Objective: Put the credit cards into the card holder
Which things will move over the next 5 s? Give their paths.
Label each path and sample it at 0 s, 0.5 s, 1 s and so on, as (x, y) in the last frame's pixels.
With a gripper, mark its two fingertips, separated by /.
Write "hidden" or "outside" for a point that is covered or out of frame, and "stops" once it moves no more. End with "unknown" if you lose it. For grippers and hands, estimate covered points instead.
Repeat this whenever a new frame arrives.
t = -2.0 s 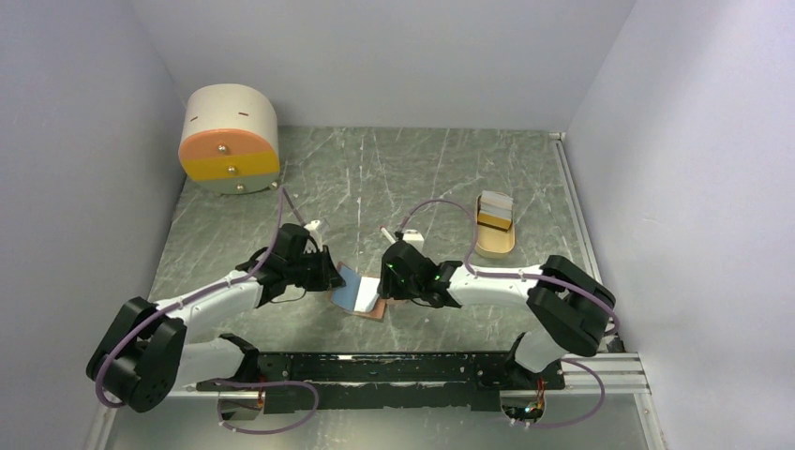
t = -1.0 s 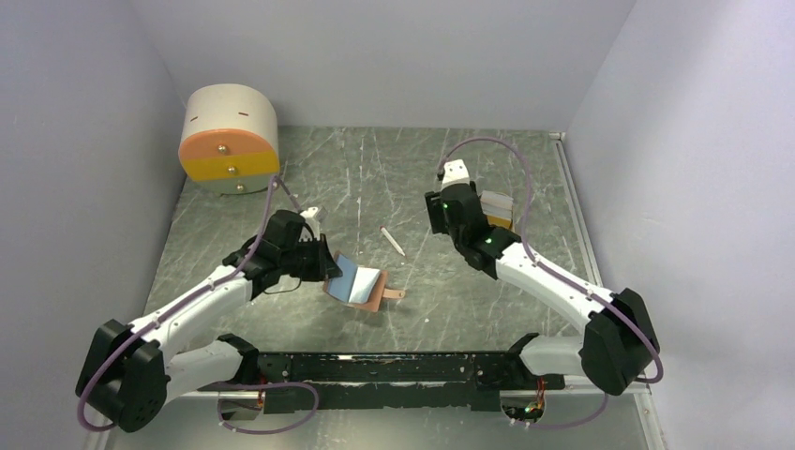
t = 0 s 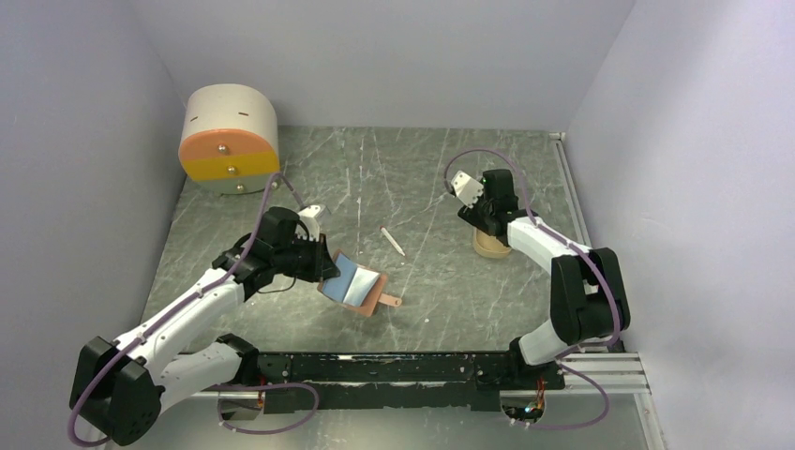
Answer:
beige oval card tray: (494, 225) (495, 225) (495, 222) (496, 220) (496, 220) (497, 219) (497, 219) (497, 219) (497, 217) (497, 214) (497, 209)

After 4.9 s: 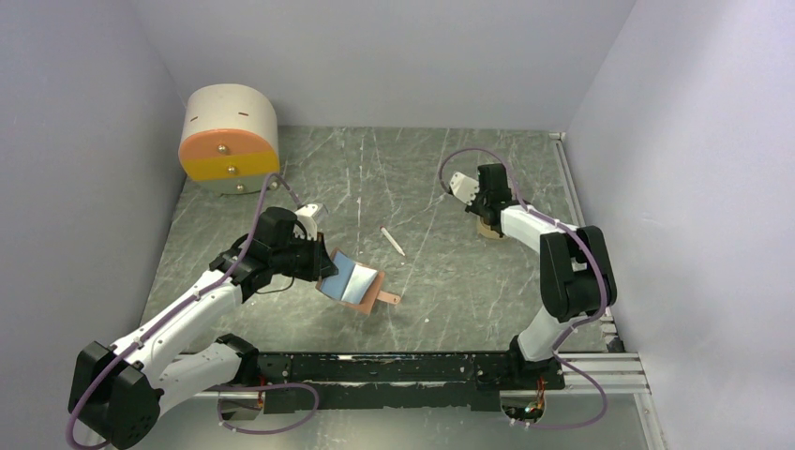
brown card holder with blue sleeves: (353, 282) (356, 276) (365, 271) (375, 283) (374, 290) (374, 291) (375, 296) stops
gold credit card: hidden hidden (430, 201) (390, 260) (386, 291) (386, 292) (386, 291) (387, 291) (386, 294) (384, 298) (382, 300)
robot's left gripper: (336, 270)/(337, 270) (336, 269)/(337, 269) (347, 261)/(347, 261) (357, 276)/(358, 276) (354, 288)/(360, 286) (349, 288)/(349, 288) (350, 296)/(351, 296) stops
robot's right gripper: (497, 205)/(497, 204) (485, 210)/(485, 210) (434, 194)/(434, 194) (391, 257)/(391, 257) (382, 287)/(382, 287) (385, 293)/(385, 293) (387, 286)/(387, 286) (388, 288)/(388, 288) (387, 290)/(387, 290) (381, 296)/(381, 296) (377, 297)/(377, 297)

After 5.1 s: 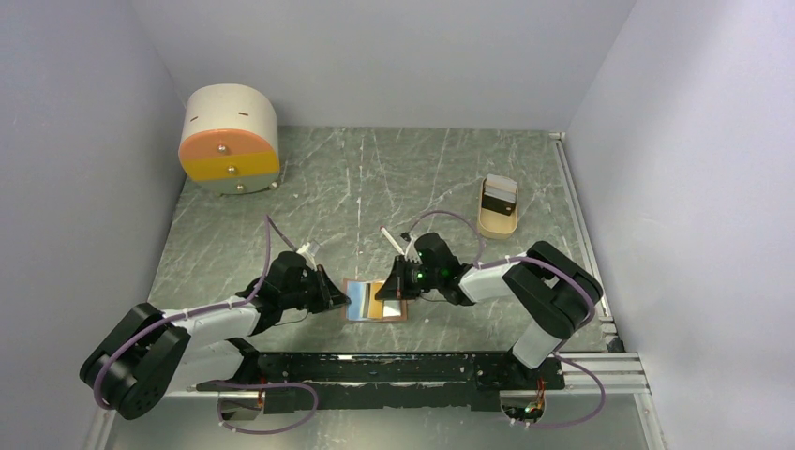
gold credit card: (381, 300) (378, 300) (375, 300) (373, 300) stops
robot's right gripper: (377, 297)/(377, 297) (380, 292)/(390, 294) (371, 295)/(380, 296) (368, 297)/(375, 299) (372, 304)/(380, 305) (366, 309)/(370, 310) (366, 305)/(371, 306) (377, 303)/(380, 303) stops

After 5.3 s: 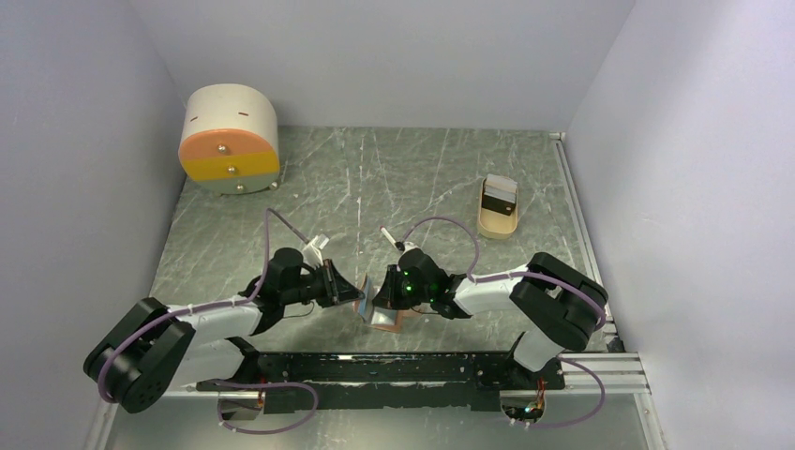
robot's right gripper: (373, 302)/(375, 302) (373, 302)/(375, 303) (373, 302)/(374, 302) (373, 302)/(374, 302) (373, 301)/(375, 301) (372, 300)/(375, 300) (371, 298)/(376, 298) (374, 294)/(379, 294) (373, 293)/(378, 293) (379, 292)/(386, 292) (395, 296)/(399, 295)

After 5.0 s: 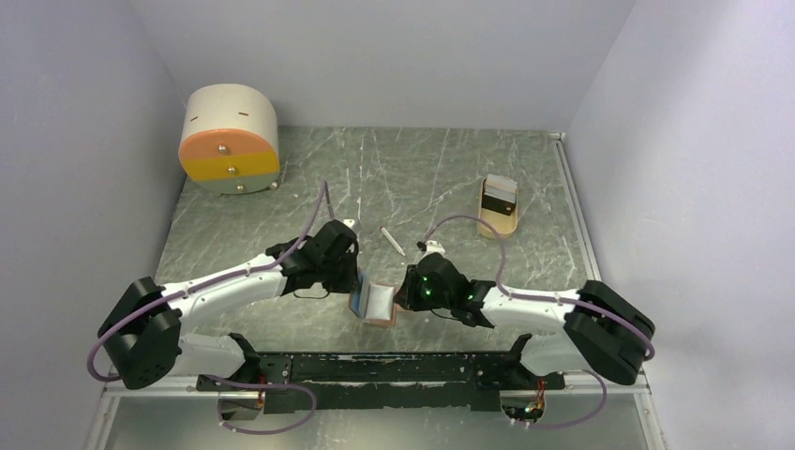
brown card holder with blue sleeves: (374, 301) (382, 306) (387, 310) (388, 316) (389, 323) stops
gold credit card: (364, 296) (386, 307) (395, 314) (396, 320) (397, 327) (401, 330) stops
robot's left gripper: (360, 288)/(360, 288) (373, 298)/(374, 298) (372, 299)/(373, 299) (370, 302)/(370, 302) (371, 310)/(371, 310) (372, 316)/(373, 316) stops
robot's right gripper: (394, 298)/(399, 298) (391, 300)/(395, 300) (411, 254)/(427, 254) (478, 219)/(500, 223) (493, 206)/(517, 197) (500, 207)/(520, 192) (499, 207)/(517, 191) (501, 205)/(516, 189) (502, 203)/(514, 191) (502, 200)/(512, 190) (505, 195)/(508, 191)

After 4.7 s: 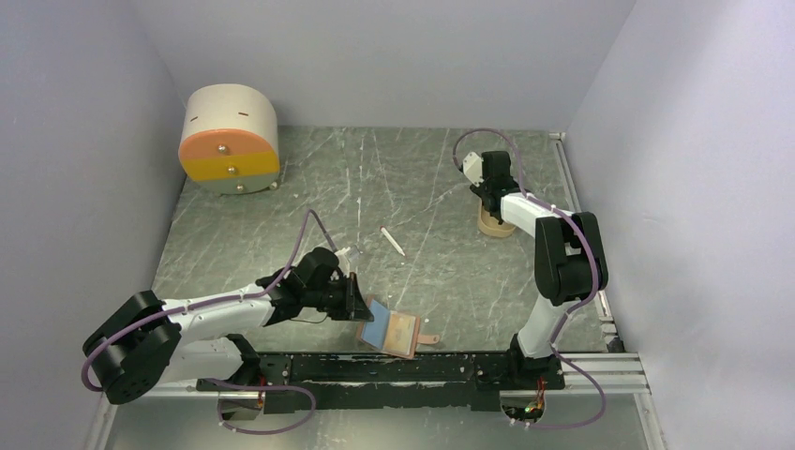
brown card holder with blue sleeves: (390, 328) (390, 329) (390, 320) (391, 298) (395, 287) (394, 293) stops
gold credit card: (400, 333) (400, 334) (400, 324) (400, 299) (403, 288) (402, 295) stops
black credit card: hidden hidden hidden (480, 189) (469, 195) (497, 196) stops
robot's left gripper: (372, 318)/(373, 318) (373, 318)/(373, 318) (370, 313)/(371, 313) (371, 287)/(371, 287) stops
robot's right gripper: (503, 197)/(511, 188) (504, 197)/(505, 196) (495, 211)/(495, 211) (488, 187)/(488, 187) (465, 200)/(465, 200) (504, 187)/(504, 187) (504, 196)/(504, 196) stops

